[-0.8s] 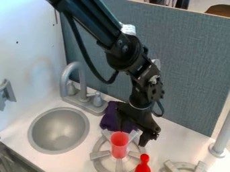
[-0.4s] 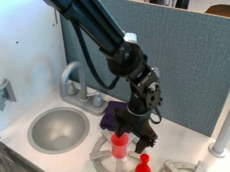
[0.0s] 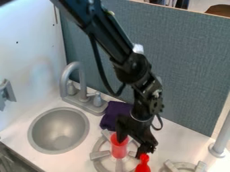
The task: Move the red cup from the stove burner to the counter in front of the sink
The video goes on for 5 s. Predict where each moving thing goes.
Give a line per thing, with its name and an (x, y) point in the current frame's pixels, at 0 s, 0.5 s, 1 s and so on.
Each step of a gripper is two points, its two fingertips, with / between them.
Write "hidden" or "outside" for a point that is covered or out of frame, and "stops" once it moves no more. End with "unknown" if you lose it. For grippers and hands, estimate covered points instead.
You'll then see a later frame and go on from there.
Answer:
red plastic cup: (119, 145) (119, 145) (119, 145) (120, 144) (116, 140) (94, 136) (73, 135) (71, 147) (70, 149) (68, 151) (68, 152)
black robot gripper: (120, 143)/(139, 158) (120, 143)/(138, 159) (118, 143)/(133, 156) (120, 145)/(127, 151) (118, 142)/(123, 147) (96, 138)/(101, 143) (73, 136)/(78, 141) (71, 144)/(76, 150) (73, 132)/(85, 141) (75, 120)/(93, 132) (111, 119)/(131, 135)

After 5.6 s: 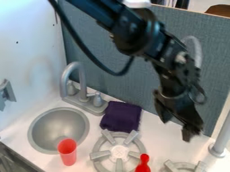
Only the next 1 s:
black robot gripper: (165, 122)/(186, 141) (180, 160)/(203, 167) (183, 171)/(207, 171)

